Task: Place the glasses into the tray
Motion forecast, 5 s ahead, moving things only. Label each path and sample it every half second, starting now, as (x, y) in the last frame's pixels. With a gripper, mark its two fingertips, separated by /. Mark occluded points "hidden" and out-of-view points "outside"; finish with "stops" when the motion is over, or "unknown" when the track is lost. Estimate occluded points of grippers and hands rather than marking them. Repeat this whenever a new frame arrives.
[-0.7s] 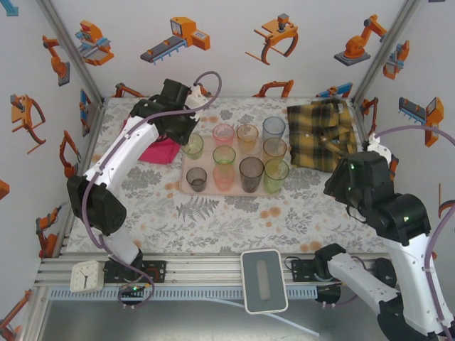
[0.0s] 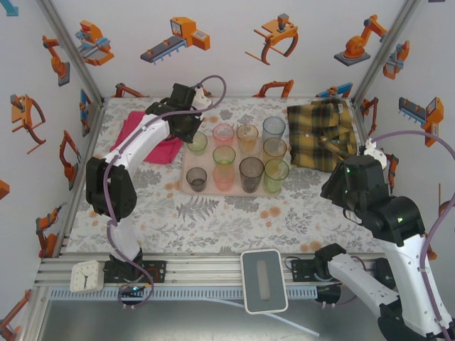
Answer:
small green glass: (197, 143) (198, 148) (198, 152) (199, 156) stops
robot's left gripper: (190, 140)/(190, 140) (192, 149)/(192, 149) (192, 153)/(193, 153) (192, 153)/(194, 155) (188, 152)/(194, 156) (159, 127)/(177, 137) (125, 144)/(150, 150) (119, 164)/(143, 161) (126, 178)/(148, 174) (130, 176)/(151, 173) (129, 171)/(150, 168)
robot's right gripper: (326, 189)/(337, 194) (326, 190)/(338, 195) (326, 191)/(338, 196) (326, 192)/(337, 197) (326, 192)/(337, 197) (322, 176)/(340, 182) (310, 146)/(336, 156) (312, 150)/(338, 156) (318, 167)/(343, 172) (317, 184)/(340, 190) (318, 177)/(340, 183)

